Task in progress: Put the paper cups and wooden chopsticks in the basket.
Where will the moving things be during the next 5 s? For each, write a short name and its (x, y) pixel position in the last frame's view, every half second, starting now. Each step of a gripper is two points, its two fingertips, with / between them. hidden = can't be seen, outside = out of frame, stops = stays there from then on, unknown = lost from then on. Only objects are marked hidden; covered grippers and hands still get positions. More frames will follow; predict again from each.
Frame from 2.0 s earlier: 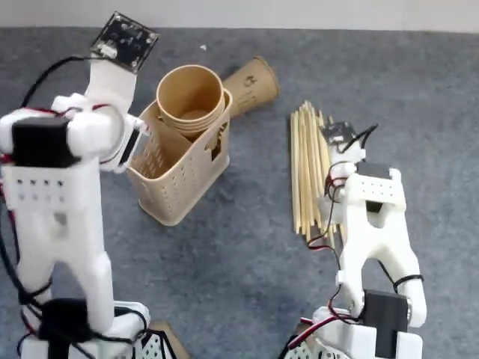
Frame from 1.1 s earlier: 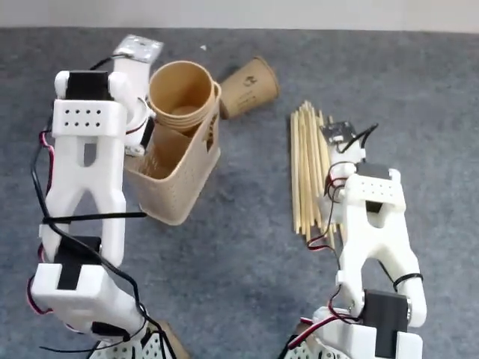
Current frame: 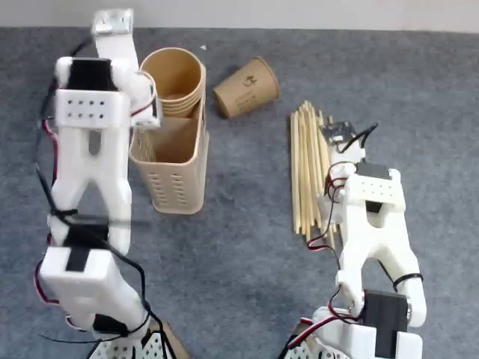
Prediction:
wooden chopstick: (323, 172) (323, 172) (323, 172) (323, 172) (326, 172) (341, 153) (319, 67) (259, 220) stops
wooden chopstick: (327, 175) (327, 175) (327, 175) (327, 175) (329, 174) (344, 150) (322, 60) (247, 45) (177, 69) (175, 88) (165, 119)
wooden chopstick: (329, 183) (329, 183) (329, 183) (329, 183) (330, 181) (344, 157) (323, 67) (249, 51) (180, 75) (168, 132) (157, 158)
wooden chopstick: (325, 177) (325, 177) (325, 177) (325, 177) (327, 176) (342, 155) (320, 66) (245, 51) (179, 79) hidden (247, 177)
left gripper: (129, 120)/(147, 120) (53, 92)/(68, 89) (72, 176)/(82, 174) (100, 213)/(108, 213) (106, 217)/(113, 217) stops
right gripper: (326, 196)/(343, 196) (325, 195)/(342, 195) (324, 188)/(345, 188) (322, 176)/(345, 175) (325, 169)/(335, 168) (341, 146)/(350, 146) (317, 60)/(328, 59) (232, 10)/(251, 10) (165, 69)/(182, 64) (172, 108)/(187, 100) (222, 121)/(241, 112)

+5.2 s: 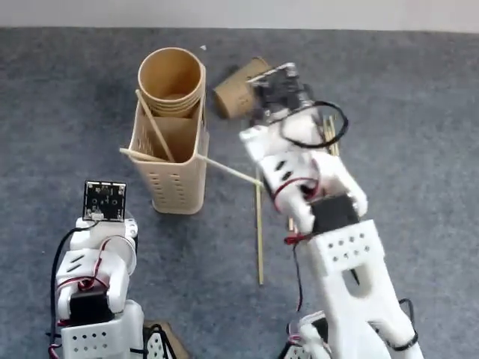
wooden chopstick: (339, 185) (339, 185) (339, 185) (339, 185) (339, 185) hidden hidden hidden hidden (326, 129) (265, 97)
wooden chopstick: (341, 174) (341, 174) (341, 174) (341, 174) (341, 174) hidden hidden hidden hidden (325, 116) (235, 48)
wooden chopstick: (333, 173) (333, 173) (333, 173) (333, 173) (333, 173) hidden hidden (333, 173) (336, 158) (322, 115) (232, 49)
right gripper: (253, 120)/(275, 111) (262, 172)/(284, 162) (247, 188)/(268, 172) (245, 183)/(259, 173) (255, 156)/(263, 150) (277, 111)/(289, 107) (322, 156)/(347, 150) (327, 162)/(343, 158) (332, 149)/(343, 147) (319, 106)/(327, 104) (230, 40)/(239, 36)

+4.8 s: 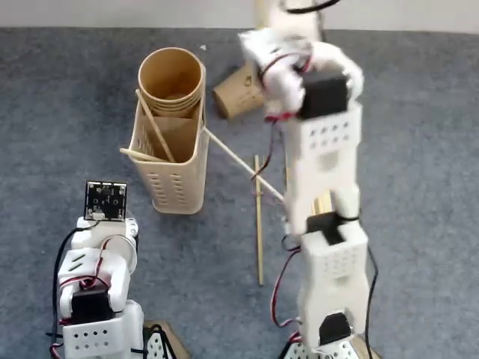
wooden chopstick: (271, 67) (256, 141) (249, 176) stops
wooden chopstick: (268, 49) (186, 47) (144, 49) (125, 84) (114, 178) (112, 199) stops
wooden chopstick: (265, 49) (184, 49) (141, 50) (131, 151) (120, 165) (118, 162) (118, 162) (118, 162) (118, 162) (121, 159) (123, 157)
left gripper: (109, 215)/(117, 215) (110, 214)/(117, 214) (110, 214)/(117, 214) (110, 214)/(117, 214) (89, 207)/(98, 206) (52, 183)/(73, 179) (66, 146)/(94, 140) (87, 168)/(120, 159) (89, 177)/(119, 169) (95, 169)/(121, 160) (99, 163)/(123, 153)
right gripper: (262, 37)/(272, 34) (181, 44)/(191, 40) (140, 56)/(151, 51) (138, 61)/(165, 47) (193, 54)/(222, 40) (275, 116)/(302, 103) (307, 166)/(334, 154) (301, 184)/(328, 172) stops

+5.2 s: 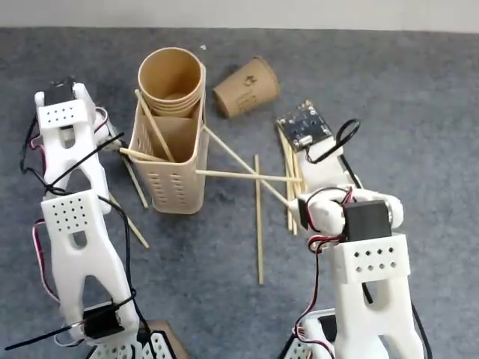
wooden chopstick: (249, 176) (249, 176) (249, 176) (249, 176) (249, 176) (249, 176) (248, 190) (244, 224) (245, 254) stops
wooden chopstick: (112, 199) (104, 204) (99, 204) (74, 171) (43, 121) hidden (166, 87) (189, 125) (194, 133) stops
wooden chopstick: (123, 157) (115, 157) (114, 157) (114, 157) (114, 157) (114, 157) (114, 157) (114, 157) (113, 156) (107, 151) (132, 107)
left gripper: (99, 165)/(122, 155) (65, 162)/(90, 152) (71, 174)/(88, 167) (58, 143)/(64, 140) (53, 56)/(62, 53) (121, 16)/(131, 13) (129, 35)/(141, 33) (70, 37)/(93, 30) (70, 118)/(92, 112) (93, 139)/(102, 136) (131, 79)/(137, 78)
right gripper: (300, 185)/(327, 173) (293, 188)/(320, 175) (292, 188)/(318, 176) (291, 188)/(316, 175) (301, 194)/(319, 185) (318, 207)/(328, 204) (322, 212)/(331, 209) stops

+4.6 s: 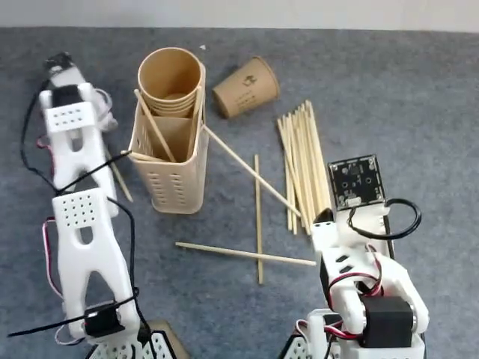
wooden chopstick: (106, 150) (139, 96) (159, 64) (161, 66) (186, 124) (174, 156) (165, 165) stops
wooden chopstick: (320, 160) (320, 160) (320, 160) (320, 160) (320, 160) (320, 160) (320, 160) (320, 160) (322, 160) (328, 155) (321, 117)
left gripper: (98, 144)/(104, 141) (139, 62)/(146, 62) (163, 17)/(170, 19) (162, 27)/(169, 27) (154, 27)/(176, 30) (77, 67)/(100, 65) (54, 124)/(74, 121) (79, 187)/(96, 187) (94, 225)/(109, 227) stops
right gripper: (322, 212)/(331, 209) (322, 211)/(331, 208) (322, 210)/(331, 208) (322, 210)/(331, 208) (322, 210)/(331, 208) (335, 195)/(347, 193) (334, 182)/(349, 180) (321, 175)/(340, 170) (316, 167)/(333, 161) (324, 153)/(334, 151) (317, 110)/(327, 109)

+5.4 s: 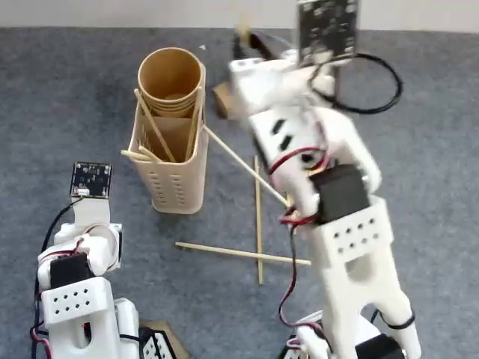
wooden chopstick: (165, 165) (160, 163) (156, 161) stops
wooden chopstick: (244, 64) (204, 99) (163, 135) stops
wooden chopstick: hidden hidden (314, 163) (314, 163) (314, 163) (314, 163) (322, 149) (333, 132) (268, 96) (198, 65) (189, 71)
wooden chopstick: hidden hidden (322, 175) (322, 175) (322, 175) (322, 175) (324, 171) (326, 167) (337, 169) (348, 171) (348, 171)
right gripper: (237, 34)/(251, 33) (198, 55)/(217, 47) (159, 76)/(184, 62) (293, 102)/(322, 99) (330, 163)/(355, 165) (319, 164)/(344, 166) (322, 155)/(340, 157) (329, 143)/(338, 144) (260, 113)/(269, 113) (188, 88)/(199, 85) (178, 96)/(194, 90)

